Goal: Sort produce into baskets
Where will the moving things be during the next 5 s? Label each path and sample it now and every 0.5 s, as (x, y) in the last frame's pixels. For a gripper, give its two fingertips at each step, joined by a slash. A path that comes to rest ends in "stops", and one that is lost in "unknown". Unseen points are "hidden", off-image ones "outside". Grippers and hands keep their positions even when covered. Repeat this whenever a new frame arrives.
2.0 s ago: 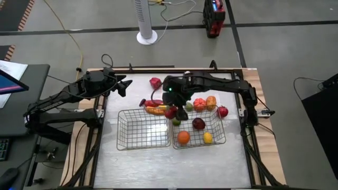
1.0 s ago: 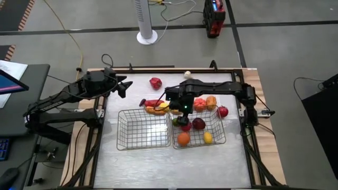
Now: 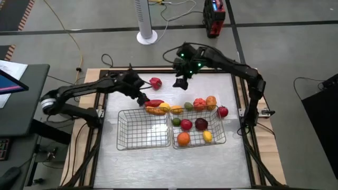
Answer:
red chili pepper: (154, 103) (154, 103) (154, 103) (154, 103) (153, 102) (150, 105) (143, 122) (134, 141) stops
robot's left gripper: (145, 96)/(149, 100) (146, 98)/(149, 103) (149, 98)/(150, 105) (148, 100)/(148, 107) (148, 98)/(148, 102) (144, 110)/(143, 114) (139, 115)/(140, 122) (139, 98)/(141, 104) (143, 98)/(145, 103) (143, 99)/(145, 104) (140, 104)/(141, 104)
robot's right gripper: (173, 87)/(176, 76) (179, 83)/(182, 72) (179, 84)/(183, 73) (178, 85)/(182, 74) (179, 87)/(183, 75) (184, 80)/(188, 69) (184, 76)/(189, 65) (181, 76)/(185, 65) stops

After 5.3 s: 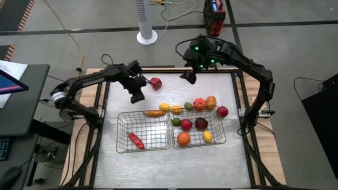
small purple eggplant: (137, 99) (141, 117) (144, 135) (145, 139) stops
red bell pepper: (155, 83) (155, 83) (155, 83) (155, 83) (155, 83) (155, 84) (155, 84) (154, 86) (154, 87) (151, 105) (145, 121)
robot's left gripper: (144, 98)/(144, 99) (145, 114)/(145, 116) (145, 107)/(145, 114) (147, 94)/(148, 99) (154, 77)/(156, 83) (157, 74)/(162, 81) (154, 78)/(158, 85) (153, 82)/(157, 87) (153, 82)/(157, 86) (150, 97)/(152, 103) (145, 116)/(147, 123)
robot's right gripper: (180, 77)/(185, 66) (179, 75)/(184, 64) (177, 73)/(182, 62) (173, 69)/(179, 59) (179, 69)/(188, 60) (178, 68)/(187, 58) (178, 69)/(187, 59) (177, 68)/(186, 58) (179, 66)/(188, 55) (181, 61)/(189, 51) (184, 73)/(190, 65)

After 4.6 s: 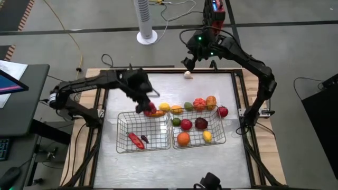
red bell pepper: (149, 109) (143, 123) (140, 129) stops
brown potato: (211, 103) (211, 103) (211, 103) (211, 103) (212, 104) (211, 101) (197, 92) (174, 91) (163, 104) (155, 126) (154, 131)
robot's left gripper: (150, 102)/(151, 109) (145, 118)/(147, 125) (139, 119)/(144, 125) (142, 119)/(147, 127) (142, 102)/(148, 108) (141, 99)/(146, 106) (140, 95)/(145, 102) (145, 91)/(149, 100) (152, 92)/(154, 100) (148, 94)/(149, 103) (146, 94)/(149, 102)
robot's right gripper: (181, 62)/(188, 53) (185, 74)/(191, 66) (198, 89)/(205, 82) (208, 98)/(216, 92) (208, 103)/(218, 99) (207, 105)/(215, 101) (194, 90)/(201, 85) (170, 98)/(174, 90) (160, 109)/(164, 101) (158, 118)/(163, 109) (185, 100)/(193, 91)

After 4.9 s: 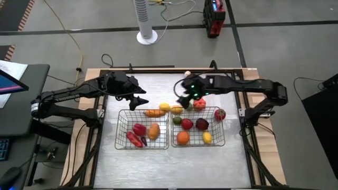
brown potato: (154, 131) (154, 131) (153, 131) (153, 131) (153, 131) (153, 131) (153, 131) (152, 133) (151, 136) stops
small orange pumpkin: (199, 104) (199, 104) (199, 104) (196, 105) (182, 94) (167, 98) (159, 105) (158, 112) (156, 121) (155, 124) (155, 125)
dark purple fruit: (202, 125) (202, 125) (202, 127) (201, 134) stops
robot's left gripper: (146, 93)/(148, 101) (148, 88)/(151, 96) (147, 86)/(151, 93) (146, 87)/(150, 94) (146, 87)/(150, 93) (146, 87)/(150, 93) (146, 82)/(150, 89) (146, 83)/(150, 90) stops
robot's right gripper: (176, 101)/(184, 93) (202, 101)/(211, 95) (197, 107)/(205, 100) (194, 108)/(202, 100) (185, 96)/(191, 88) (166, 104)/(168, 93) (161, 112)/(162, 101) (164, 114)/(164, 103) (166, 106)/(169, 94) (182, 111)/(186, 102) (182, 108)/(188, 101)

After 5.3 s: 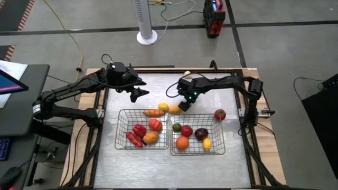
green avocado: (184, 106) (184, 103) (190, 112) (198, 126) (196, 127) (196, 127) (197, 127) (198, 128) stops
red tomato: (220, 115) (220, 115) (220, 115) (220, 115) (220, 115) (220, 115) (220, 115) (215, 113) (205, 100) (200, 116) (197, 126)
robot's right gripper: (182, 109)/(188, 102) (183, 107)/(187, 102) (181, 113)/(183, 107) (197, 123)/(202, 113) (204, 105)/(212, 98) (216, 110)/(225, 105) (215, 116)/(225, 113) (213, 115)/(222, 113) (202, 102)/(210, 99) (199, 119)/(205, 112) (194, 101)/(202, 95)

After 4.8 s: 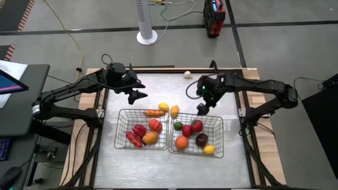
white garlic bulb: (188, 75) (188, 76) (187, 77) (187, 81) (186, 90) (185, 98) (182, 111) (175, 118) (161, 115) (162, 132) (162, 132)
robot's left gripper: (145, 87)/(147, 95) (144, 85)/(148, 92) (141, 81)/(146, 88) (139, 79)/(144, 85) (139, 79)/(144, 85) (141, 83)/(145, 89) (142, 85)/(145, 91) (142, 85)/(145, 91) (143, 81)/(146, 88) stops
robot's right gripper: (197, 115)/(204, 108) (186, 88)/(195, 83) (181, 77)/(190, 71) (183, 77)/(189, 73) (183, 82)/(188, 78) (179, 97)/(181, 93) (181, 123)/(183, 116) (171, 121)/(172, 113) (157, 117)/(158, 110) (162, 107)/(166, 99) (166, 105)/(170, 98)

